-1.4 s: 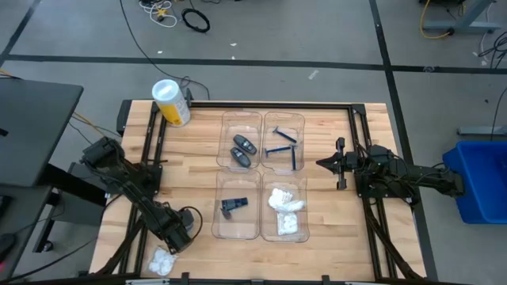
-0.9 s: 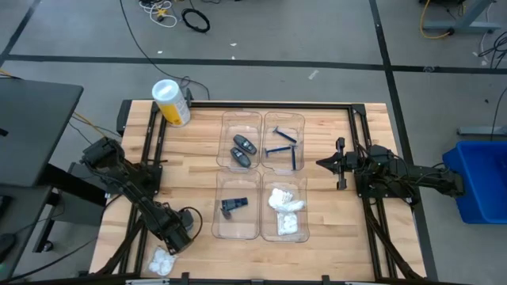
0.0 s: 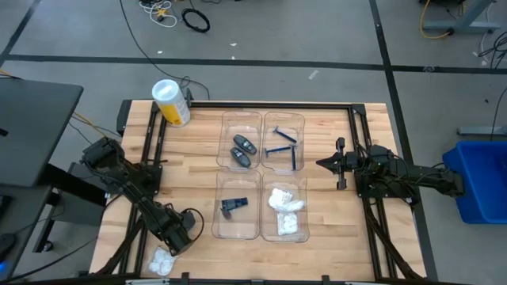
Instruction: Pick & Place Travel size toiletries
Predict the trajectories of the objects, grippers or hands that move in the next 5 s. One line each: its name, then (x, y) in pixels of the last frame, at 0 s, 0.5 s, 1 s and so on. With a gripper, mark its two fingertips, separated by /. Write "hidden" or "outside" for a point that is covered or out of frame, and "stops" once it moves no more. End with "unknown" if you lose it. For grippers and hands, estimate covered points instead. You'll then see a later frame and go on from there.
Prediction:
dark gray travel bottle: (185, 226) (185, 227) (184, 227) (184, 227) (191, 225) (197, 223) (206, 215) (220, 191) (226, 169) (230, 147) (231, 140)
robot's left gripper: (173, 228)/(177, 242) (173, 229)/(177, 241) (173, 229)/(176, 241) (171, 233)/(172, 245) (174, 233)/(174, 245) (189, 227)/(188, 240) (199, 215)/(198, 226) (217, 190)/(215, 202) (222, 171)/(221, 182) (228, 142)/(229, 152) (225, 133)/(226, 142)

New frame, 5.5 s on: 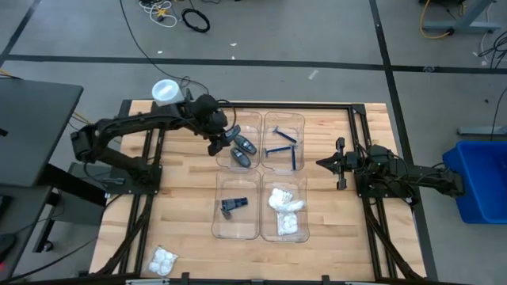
robot's left gripper: (228, 136)/(230, 145) (235, 141)/(237, 149) (234, 139)/(237, 149) (234, 140)/(237, 148) (232, 139)/(235, 149) (235, 153)/(236, 165) (231, 181)/(226, 194) (216, 214)/(206, 227) (198, 231)/(188, 244) (190, 242)/(180, 253) (188, 248)/(178, 259)

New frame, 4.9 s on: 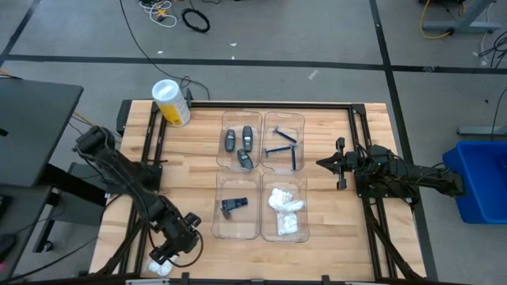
robot's left gripper: (188, 246)/(178, 257) (186, 253)/(177, 263) (180, 255)/(171, 265) (182, 254)/(172, 264) (182, 263)/(172, 273) (175, 263)/(168, 270) (169, 263)/(165, 267) (165, 264)/(165, 264) (164, 267)/(164, 267) (163, 265)/(163, 265) (170, 256)/(170, 256)

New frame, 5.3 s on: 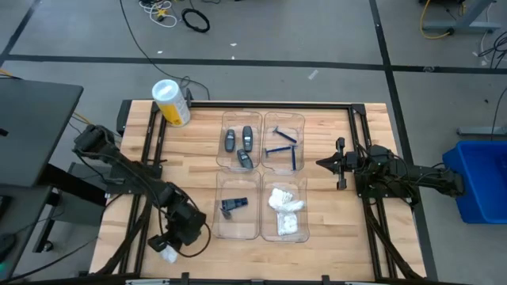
bag of white cotton balls: (169, 251) (182, 248) (195, 244) (210, 233) (229, 216) (240, 204) (254, 192) (263, 192) (272, 192) (277, 187) (282, 184)
robot's left gripper: (176, 253)/(176, 253) (185, 249)/(185, 249) (200, 243)/(200, 243) (212, 231)/(212, 231) (233, 210)/(233, 210) (244, 194)/(244, 194) (253, 182)/(253, 182) (257, 174)/(257, 174) (272, 184)/(272, 184) (279, 182)/(279, 182) (283, 175)/(283, 175)

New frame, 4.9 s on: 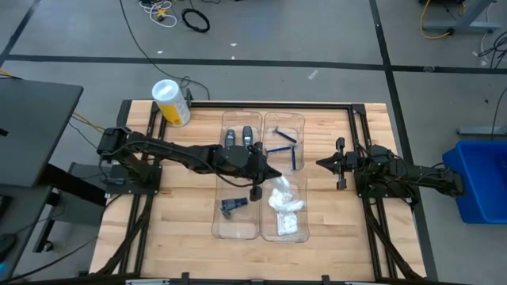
bag of white cotton balls: (281, 184) (286, 188) (283, 194) (276, 200) stops
robot's left gripper: (281, 175)/(281, 175) (288, 178)/(288, 178) (288, 182)/(288, 185) (285, 180)/(286, 190) (284, 192)/(283, 200) (279, 183)/(279, 187) (276, 180)/(276, 180) (250, 176)/(250, 176) (222, 178)/(222, 178) (205, 182)/(205, 182) (200, 180)/(200, 180)

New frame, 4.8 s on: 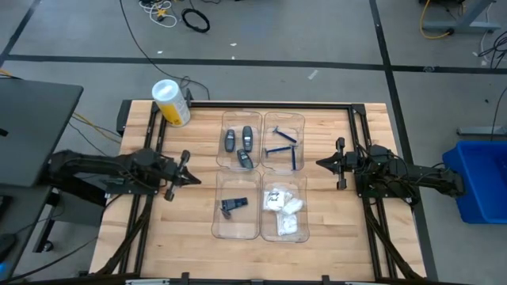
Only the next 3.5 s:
robot's left gripper: (201, 183)/(201, 183) (200, 174)/(200, 174) (198, 169)/(198, 171) stops

